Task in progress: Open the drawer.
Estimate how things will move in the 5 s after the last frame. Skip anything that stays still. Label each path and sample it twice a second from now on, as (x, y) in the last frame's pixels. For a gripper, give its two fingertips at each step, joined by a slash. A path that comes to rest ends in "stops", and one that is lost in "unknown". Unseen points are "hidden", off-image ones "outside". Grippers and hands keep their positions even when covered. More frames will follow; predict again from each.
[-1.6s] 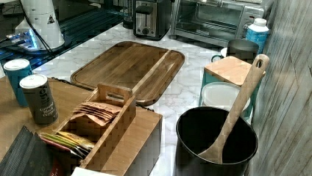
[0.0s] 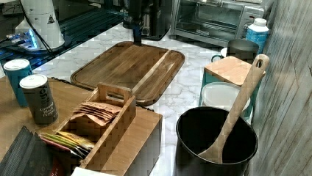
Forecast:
wooden drawer with black handle: (62, 130) (62, 130) (62, 130) (62, 130) (62, 130) (62, 130) (62, 130) (62, 130) (67, 126) (76, 119) (96, 101)
robot gripper: (138, 45)/(156, 35) (123, 58)/(142, 47) (109, 70)/(130, 59) (101, 80)/(124, 69) (97, 88)/(122, 79) (97, 93)/(122, 84) (97, 98)/(121, 89) (97, 103)/(121, 95) (103, 99)/(127, 90) (112, 90)/(135, 83) (127, 77)/(146, 72)

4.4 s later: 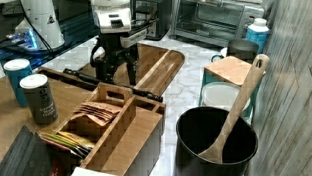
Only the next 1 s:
wooden drawer with black handle: (72, 122) (92, 105) (106, 92)
robot gripper: (109, 93)/(133, 85) (124, 80)/(144, 74) (135, 70)/(151, 66)

